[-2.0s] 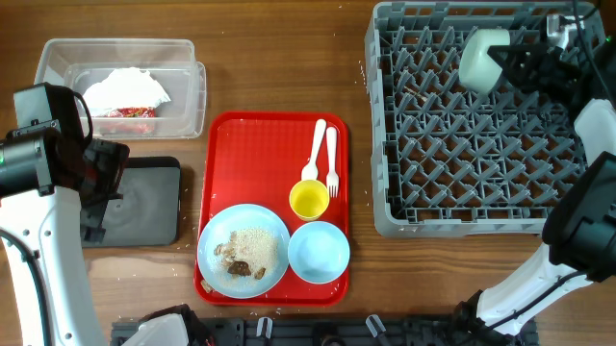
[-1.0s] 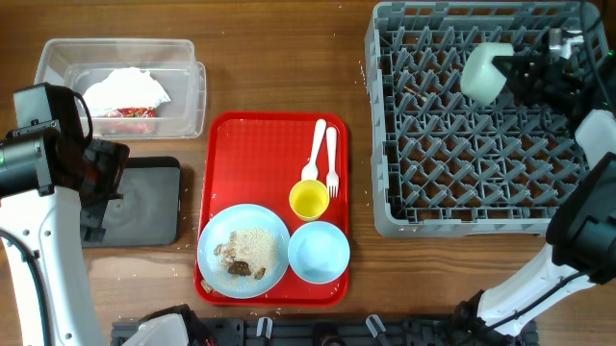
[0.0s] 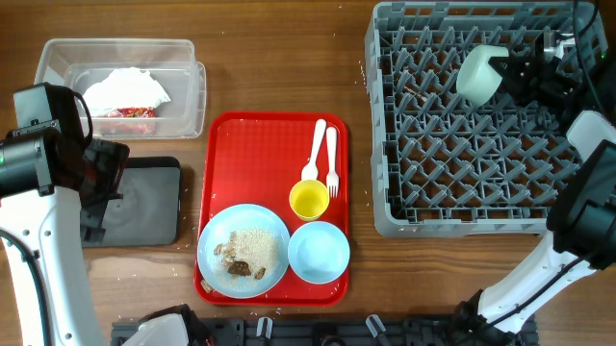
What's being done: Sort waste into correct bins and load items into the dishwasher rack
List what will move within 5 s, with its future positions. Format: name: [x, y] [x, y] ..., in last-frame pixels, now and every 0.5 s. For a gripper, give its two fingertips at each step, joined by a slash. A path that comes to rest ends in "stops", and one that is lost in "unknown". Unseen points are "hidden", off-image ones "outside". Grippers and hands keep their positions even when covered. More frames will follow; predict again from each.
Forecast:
pale green bowl: [481, 74] [483, 78] [492, 76] [492, 83] [477, 88] [475, 94] [483, 93] [483, 84] [445, 93] [459, 101] [468, 125]
robot's right gripper: [491, 62]/[491, 63] [498, 59]/[494, 64] [515, 40]/[509, 54] [503, 52]/[502, 64] [463, 75]/[470, 85] [450, 81]/[467, 85] [460, 83]/[461, 83] [473, 73]/[473, 73] [451, 87]/[451, 87] [474, 90]/[474, 95] [518, 85]/[529, 98]

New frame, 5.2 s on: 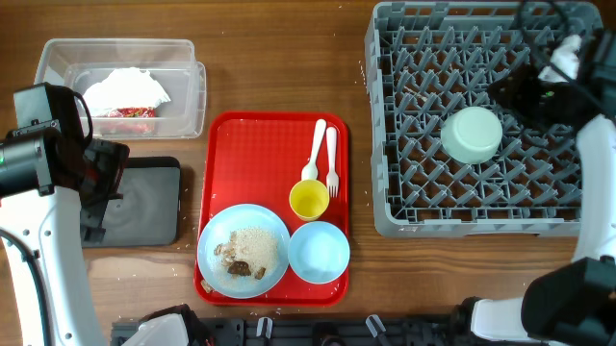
yellow cup: [309, 199] [309, 199] [309, 199] [309, 199] [309, 199] [307, 197] [343, 115] [385, 104] [414, 87] [445, 50] [448, 44]
robot's right gripper: [492, 88]/[503, 97] [370, 109]/[393, 108] [286, 192]/[309, 179] [282, 220]/[301, 207] [286, 213]/[294, 207] [289, 209]/[290, 209] [322, 122]/[322, 121] [396, 87]/[396, 87] [408, 88]/[408, 88] [453, 36]/[453, 36] [462, 44]/[461, 44]

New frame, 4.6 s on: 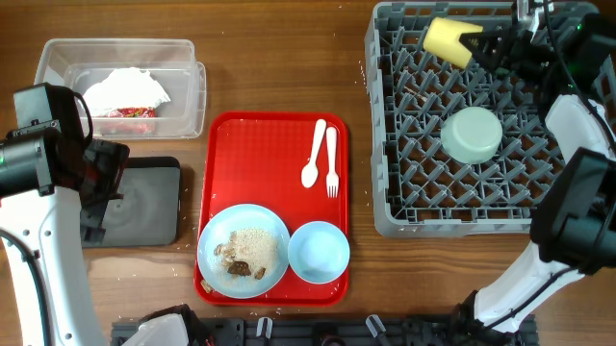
robot's right gripper: [461, 40]/[461, 40] [462, 44]/[462, 44] [445, 50]/[445, 50] [461, 45]/[460, 49] [458, 58]/[456, 62] [477, 68]/[479, 73] [442, 55]/[451, 58] [425, 18]/[474, 30] outside/[463, 5] [405, 24]/[448, 35] [424, 30]/[443, 37]

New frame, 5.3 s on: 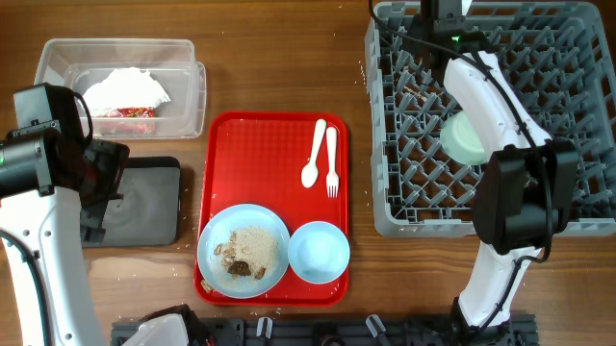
yellow cup: hidden hidden [456, 45] [447, 71] [453, 89] [453, 89] [453, 90] [453, 92] [453, 93] [453, 94] [453, 100]
robot's right gripper: [426, 32]/[436, 35] [448, 32]/[448, 32] [469, 45]/[470, 45] [465, 75]/[465, 75] [498, 70]/[511, 85] [431, 30]/[434, 32] [448, 62]/[451, 63] [470, 72]/[473, 73] [454, 44]/[458, 45] [448, 64]/[449, 64] [449, 78]/[450, 78]

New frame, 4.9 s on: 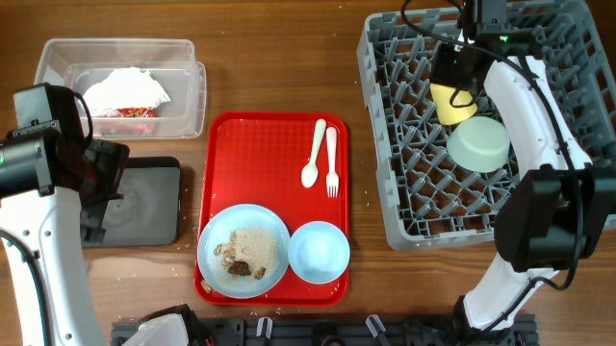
pale green bowl: [478, 144] [480, 147] [481, 151] [481, 152] [481, 152] [481, 151] [478, 147] [470, 150] [471, 154] [472, 157] [473, 160]
yellow cup: [452, 99] [454, 104] [455, 109] hidden hidden hidden [458, 99] [459, 97] hidden hidden [454, 112]
grey dishwasher rack: [493, 122] [492, 124] [491, 127] [491, 128] [491, 128] [491, 128] [493, 128] [495, 132] [494, 135] stops
robot's right gripper: [449, 75]/[449, 75] [465, 95]/[465, 95] [438, 95]/[442, 96] [372, 131]/[391, 125] [379, 132]/[394, 127] [375, 125]/[381, 124] [374, 93]/[379, 93] [382, 72]/[386, 74] [375, 81]/[380, 82] [368, 97]/[379, 95] [372, 61]/[420, 57]

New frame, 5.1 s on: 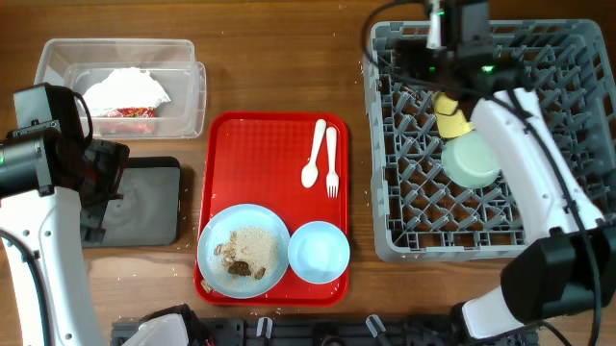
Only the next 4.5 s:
yellow cup: [454, 112] [454, 112] [454, 112] [455, 113] [455, 113] [455, 113] [474, 92] [481, 81] [485, 73] [487, 62]
robot's right gripper: [399, 54]/[450, 53] [437, 92]/[487, 79] [424, 109]/[467, 93] [428, 109]/[462, 96] [432, 108]/[464, 97] [434, 106]/[464, 98] [451, 74]/[484, 70] [494, 37]/[527, 43] [477, 51]/[506, 58] [482, 36]/[511, 44]

